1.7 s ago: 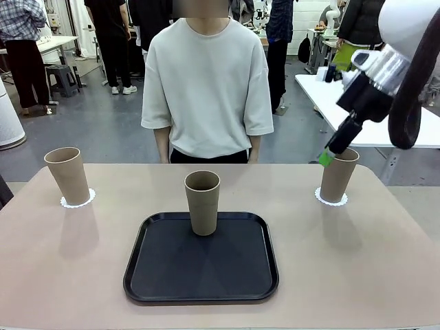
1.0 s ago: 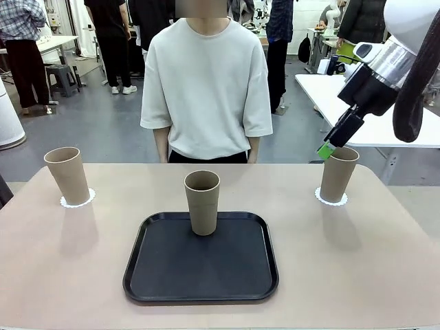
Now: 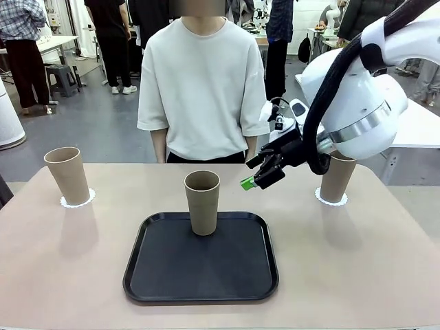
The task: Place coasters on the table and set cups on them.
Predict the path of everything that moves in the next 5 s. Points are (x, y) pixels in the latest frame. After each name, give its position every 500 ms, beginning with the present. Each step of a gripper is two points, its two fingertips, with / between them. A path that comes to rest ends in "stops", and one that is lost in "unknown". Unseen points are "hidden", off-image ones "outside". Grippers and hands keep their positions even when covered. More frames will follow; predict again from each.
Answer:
robot's right gripper: (249, 168)/(245, 186) (252, 182)/(253, 202) (252, 181)/(253, 201) (245, 179)/(244, 200) (233, 190)/(236, 211) (227, 191)/(228, 211) (220, 194)/(221, 214) (220, 193)/(218, 213) (215, 194)/(214, 214) (207, 195)/(205, 214) (200, 197)/(199, 216)

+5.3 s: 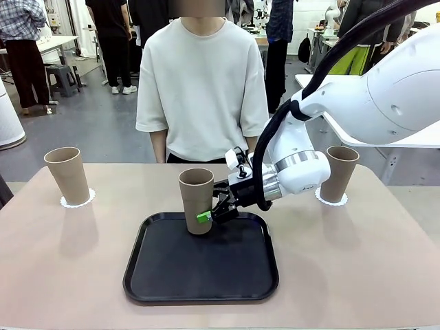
brown paper cup: (197, 200) (196, 202) (196, 203) (195, 198) (197, 179) (201, 148) (202, 145) (208, 153) (207, 158) (205, 163) (203, 165)
robot's right gripper: (200, 199)/(199, 218) (194, 204)/(195, 222) (188, 212)/(188, 215) (191, 204)/(192, 219) (190, 174)/(191, 189) (195, 146)/(194, 160) (196, 146)/(195, 159) (206, 157)/(204, 168) (200, 162)/(199, 173) (200, 167)/(198, 178) (200, 166)/(198, 177)

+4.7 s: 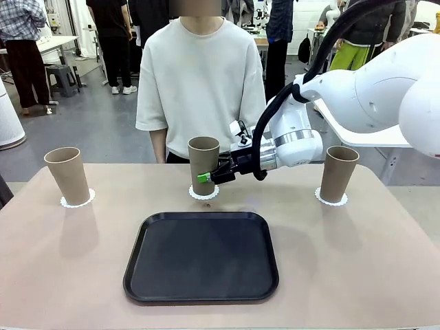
robot's right gripper: (200, 167)/(199, 178) (200, 165)/(198, 176) (200, 167)/(199, 178) (201, 167)/(199, 178) (201, 168)/(199, 179) (200, 171)/(198, 183) (201, 170)/(199, 184) (202, 172)/(200, 185) (209, 169)/(208, 181) (215, 170)/(214, 181) (216, 169)/(215, 181)

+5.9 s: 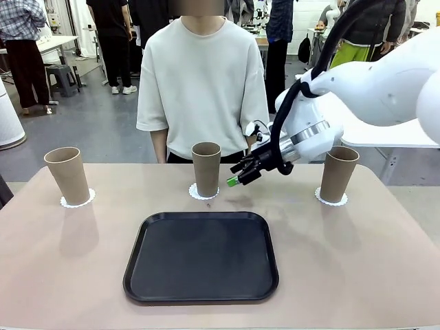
robot's right gripper: (232, 171)/(229, 183) (259, 166)/(254, 181) (290, 175)/(283, 196) (300, 180)/(284, 199) (298, 180)/(283, 200) (298, 180)/(283, 200) (329, 180)/(305, 178) (402, 169)/(389, 148) outside outside outside

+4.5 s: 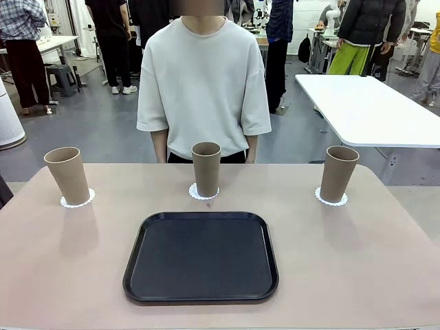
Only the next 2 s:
robot's right gripper: outside outside (430, 207)/outside stops

